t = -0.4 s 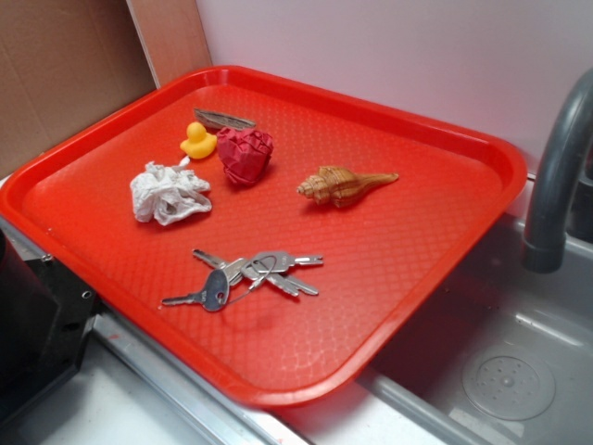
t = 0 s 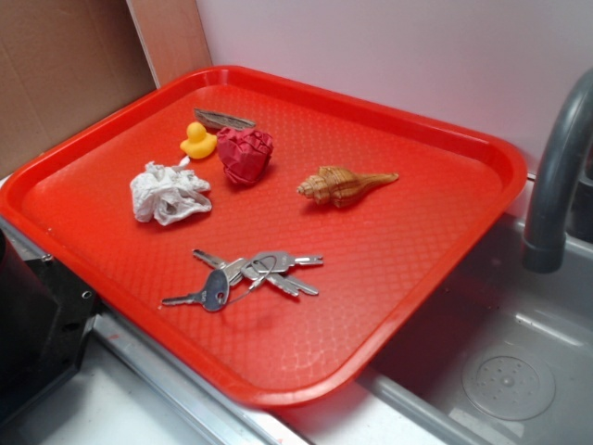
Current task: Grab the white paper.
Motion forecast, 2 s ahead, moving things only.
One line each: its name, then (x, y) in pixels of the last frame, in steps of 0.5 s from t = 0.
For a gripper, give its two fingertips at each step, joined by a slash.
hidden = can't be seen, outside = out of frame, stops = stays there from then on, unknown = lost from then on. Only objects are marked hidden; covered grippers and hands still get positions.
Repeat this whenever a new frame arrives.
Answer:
crumpled white paper: (169, 194) (169, 194) (169, 194) (177, 182) (183, 175)
crumpled red paper: (245, 155) (245, 155) (245, 155) (259, 143) (267, 135)
robot's right gripper: outside (44, 94)/(108, 110) (121, 151)/(197, 145) (136, 206)/(205, 211) (149, 192)/(194, 197)

